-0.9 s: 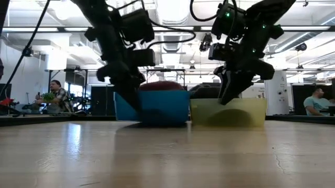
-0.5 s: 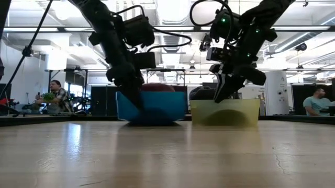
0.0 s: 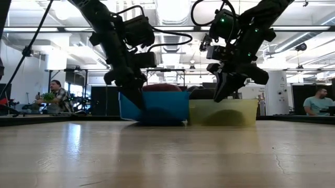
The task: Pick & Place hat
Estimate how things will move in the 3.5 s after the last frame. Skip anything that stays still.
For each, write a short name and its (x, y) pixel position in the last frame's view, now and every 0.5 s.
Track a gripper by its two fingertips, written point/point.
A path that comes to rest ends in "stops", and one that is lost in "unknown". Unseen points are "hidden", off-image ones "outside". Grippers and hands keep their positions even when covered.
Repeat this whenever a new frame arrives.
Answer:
robot's left gripper: (145, 105)/(144, 105) (154, 82)/(153, 82) (163, 42)/(165, 38) (142, 9)/(142, 1) (108, 10)/outside outside outside (56, 9)/outside
robot's right gripper: (216, 102)/(215, 101) (216, 92)/(211, 89) (226, 45)/(224, 51) outside/(256, 0) outside/(262, 16) outside outside/(269, 9) (283, 8)/(268, 22)

